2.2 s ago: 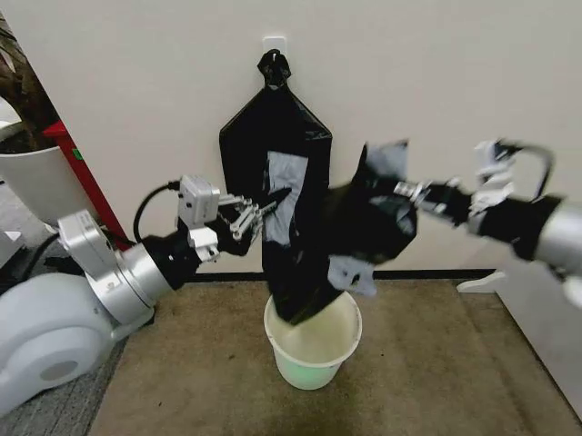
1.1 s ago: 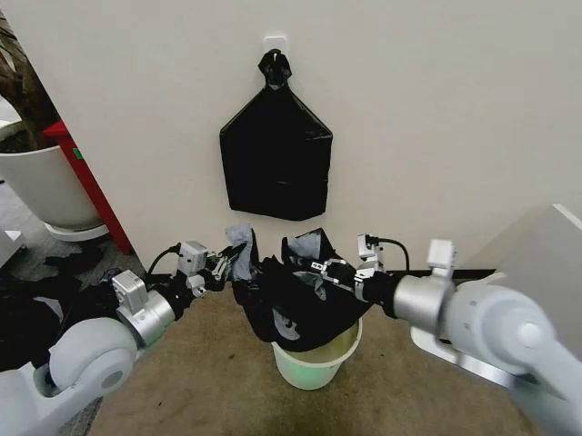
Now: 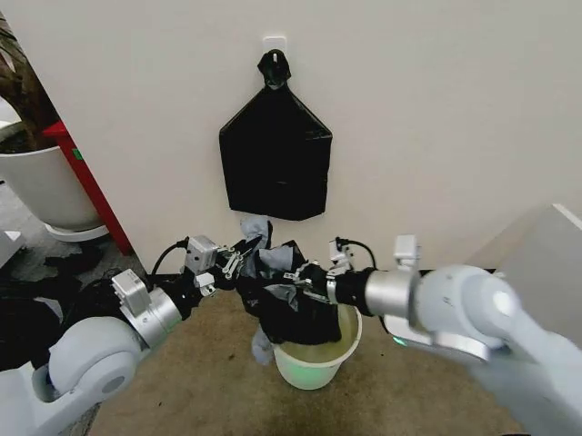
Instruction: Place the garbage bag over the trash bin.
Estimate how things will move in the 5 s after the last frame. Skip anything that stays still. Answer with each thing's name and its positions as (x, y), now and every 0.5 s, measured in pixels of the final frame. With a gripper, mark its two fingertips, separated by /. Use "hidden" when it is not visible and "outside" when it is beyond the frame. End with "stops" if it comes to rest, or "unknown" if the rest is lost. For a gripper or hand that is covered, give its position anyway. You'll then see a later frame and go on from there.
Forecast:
black garbage bag with grey patches: (289, 293) (295, 308) (304, 318) (312, 329) (314, 343) (313, 342) (311, 340) (313, 339) (314, 333) stops
white trash bin: (312, 332) (312, 332) (312, 332) (312, 332) (312, 332) (311, 332) (308, 331) (308, 330) (305, 325) stops
robot's left gripper: (259, 237)/(259, 237) (260, 259)/(260, 259) (254, 281)/(254, 281) (256, 316)/(256, 316) (250, 332)/(250, 332) (251, 334)/(251, 334) (253, 341)/(253, 341) (261, 342)/(262, 342) (263, 340)/(264, 340) (265, 344)/(265, 344) (268, 342)/(268, 342)
robot's right gripper: (279, 273)/(279, 273) (297, 279)/(297, 279) (343, 302)/(343, 302) (361, 336)/(361, 336) (360, 361)/(359, 360) (365, 354)/(365, 354) (355, 339)/(355, 339) (354, 336)/(354, 336) (350, 322)/(349, 322) (347, 326)/(347, 326) (353, 327)/(344, 323)

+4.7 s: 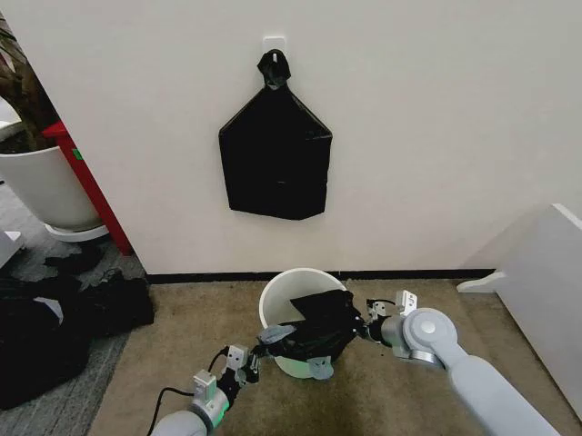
black garbage bag with grey patches: (313, 330) (312, 331) (312, 333) (312, 335) (313, 342) (312, 333) (316, 336) stops
robot's left gripper: (265, 343)/(265, 343) (264, 341)/(270, 344) (244, 335)/(265, 347) (232, 324)/(260, 344) (216, 336)/(244, 354) (221, 325)/(250, 342) (223, 349)/(250, 376) (242, 348)/(269, 379) (247, 323)/(275, 352) (255, 317)/(280, 348) (256, 305)/(282, 334)
robot's right gripper: (346, 328)/(345, 327) (359, 334)/(344, 328) (375, 343)/(346, 333) (377, 347)/(347, 339) (377, 344)/(346, 335) (375, 329)/(346, 320) (378, 329)/(349, 319) (382, 334)/(351, 323) (385, 340)/(353, 332) (381, 343)/(348, 334) (380, 343)/(346, 334)

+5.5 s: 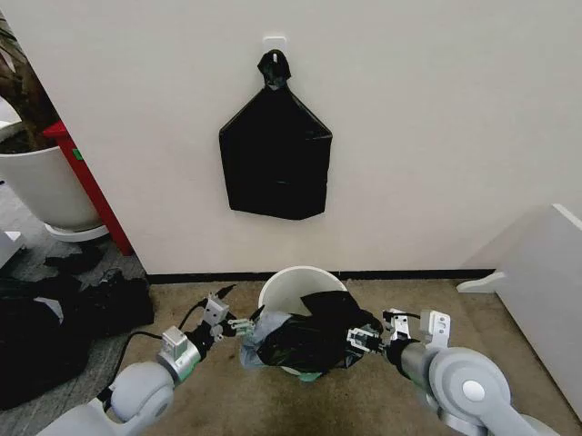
robot's left gripper: (236, 288)/(264, 307) (249, 286)/(279, 312) (255, 308)/(281, 337) (238, 294)/(267, 313) (228, 294)/(257, 311) (254, 295)/(282, 324) (259, 290)/(286, 322) (269, 318)/(292, 355) (250, 304)/(277, 332) (229, 288)/(258, 307) (223, 288)/(252, 305)

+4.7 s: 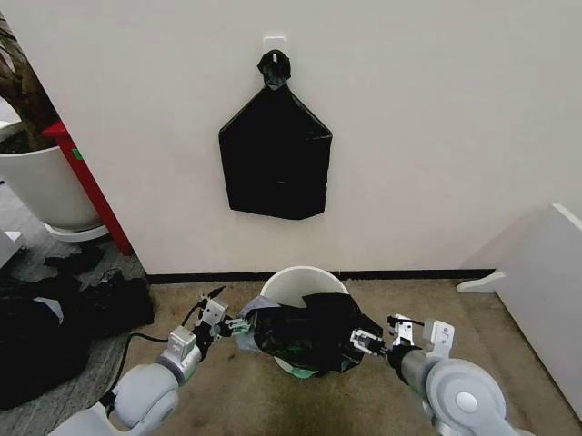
robot's left gripper: (224, 289)/(253, 306) (222, 286)/(251, 303) (218, 286)/(247, 301) (214, 289)/(243, 302) (209, 289)/(239, 297) (209, 303)/(238, 311) (217, 295)/(246, 306) (223, 287)/(252, 303) (224, 285)/(254, 301) (231, 280)/(262, 293) (179, 253)/(219, 259)
robot's right gripper: (383, 341)/(351, 329) (396, 335)/(364, 325) (395, 322)/(365, 312) (392, 316)/(365, 305) (389, 310)/(363, 300) (382, 313)/(358, 302) (387, 310)/(363, 302) (398, 311)/(374, 305) (390, 310)/(373, 311) (402, 292)/(385, 295) (415, 225)/(386, 231)

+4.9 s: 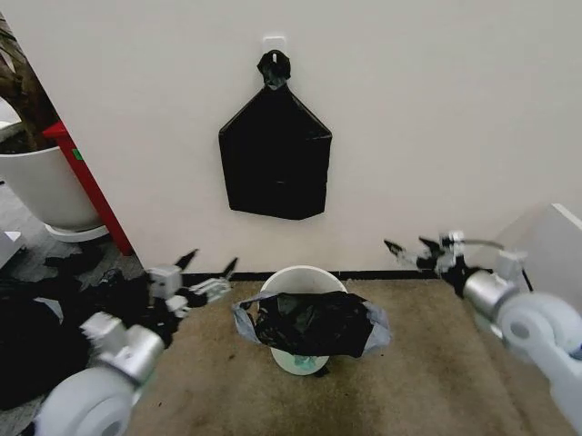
black garbage bag with grey patches: (313, 324) (313, 324) (313, 324) (313, 324) (318, 316) (318, 314) (316, 314) (317, 308) (318, 300) (307, 315) (300, 324)
white trash bin: (303, 320) (303, 320) (303, 320) (303, 320) (306, 316) (308, 310) (310, 305) (318, 299) (327, 292) (322, 309) (318, 321)
robot's left gripper: (190, 251)/(228, 258) (143, 276)/(188, 277) (135, 284)/(182, 285) (138, 283)/(185, 283) (136, 273)/(184, 273) (138, 270)/(185, 270) (140, 269)/(187, 269) (143, 266)/(190, 266) (141, 264)/(188, 263) (142, 265)/(189, 264) (144, 268)/(191, 268)
robot's right gripper: (416, 233)/(387, 237) (384, 231)/(360, 245) (345, 228)/(326, 246) (329, 256)/(314, 275) (325, 272)/(314, 286) (314, 282)/(311, 286) (320, 273)/(320, 273) (351, 274)/(351, 274) (366, 286)/(366, 285) (364, 310)/(364, 310) (356, 324)/(356, 324)

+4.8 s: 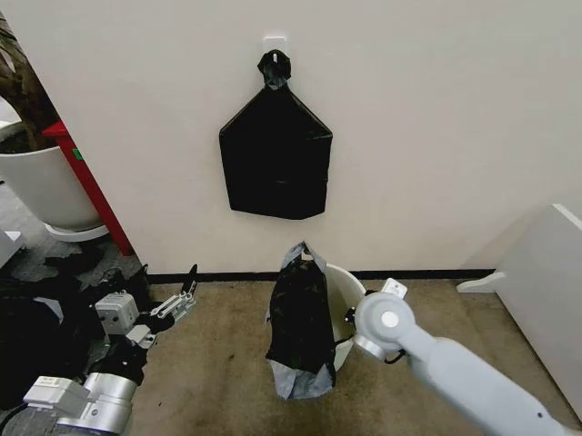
black garbage bag with grey patches: (301, 323) (299, 326) (296, 329) (296, 329) (296, 329) (296, 329) (296, 329) (296, 329) (296, 329) (293, 330) (289, 333)
white trash bin: (318, 320) (316, 323) (315, 326) stops
robot's left gripper: (144, 268)/(190, 267) (146, 269)/(192, 269) (150, 266)/(195, 267) (170, 264)/(212, 269) (191, 267)/(227, 274) (234, 249)/(270, 257) (244, 285)/(277, 293) (248, 301)/(281, 308) (257, 302)/(289, 309) (260, 306)/(290, 312) (266, 313)/(285, 317)
robot's right gripper: (358, 323)/(358, 323) (352, 329)/(352, 329) (357, 335)/(347, 328) (383, 323)/(354, 306) (396, 289)/(361, 286) (416, 306)/(381, 298) (417, 317)/(384, 303) (417, 323)/(385, 306) (420, 326)/(387, 309) stops

